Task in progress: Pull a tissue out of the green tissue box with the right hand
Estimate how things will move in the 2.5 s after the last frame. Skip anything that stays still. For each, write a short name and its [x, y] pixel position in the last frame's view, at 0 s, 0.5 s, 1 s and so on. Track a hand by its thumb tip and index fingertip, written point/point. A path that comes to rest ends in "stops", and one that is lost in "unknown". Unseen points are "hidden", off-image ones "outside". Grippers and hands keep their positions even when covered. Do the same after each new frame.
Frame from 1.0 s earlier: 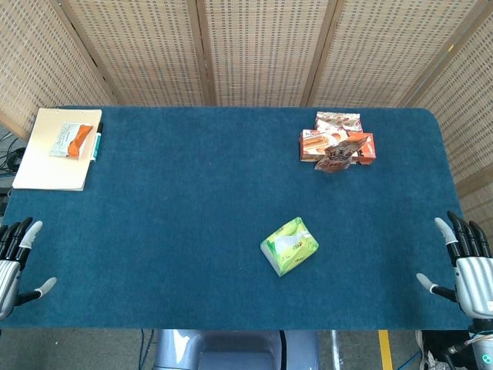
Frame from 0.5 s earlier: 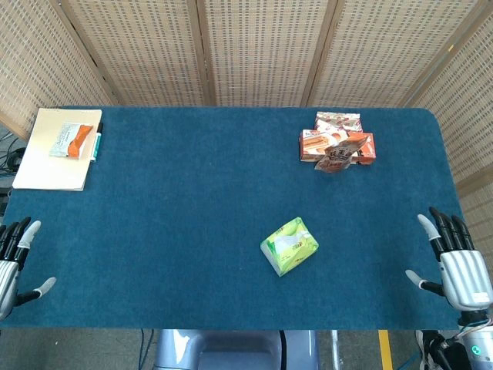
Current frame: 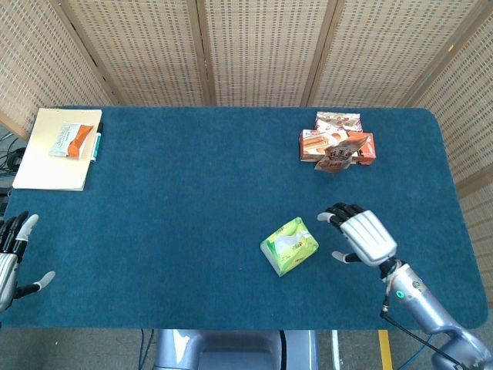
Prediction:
green tissue pack: [289, 247] [289, 247] [288, 247] [284, 244] [277, 236] [277, 236]
white tissue: [287, 242] [287, 242] [286, 239] [279, 218] [264, 175] [253, 169]
left robot hand: [53, 273]/[36, 216] [51, 269]/[32, 212] [51, 270]/[34, 213] [51, 269]/[32, 212] [50, 266]/[30, 209] [48, 262]/[27, 204]
right robot hand: [334, 254]/[318, 218] [289, 247]/[278, 225] [286, 236]/[281, 227] [281, 209]/[279, 202] [276, 156]/[276, 151] [267, 153]/[268, 150]

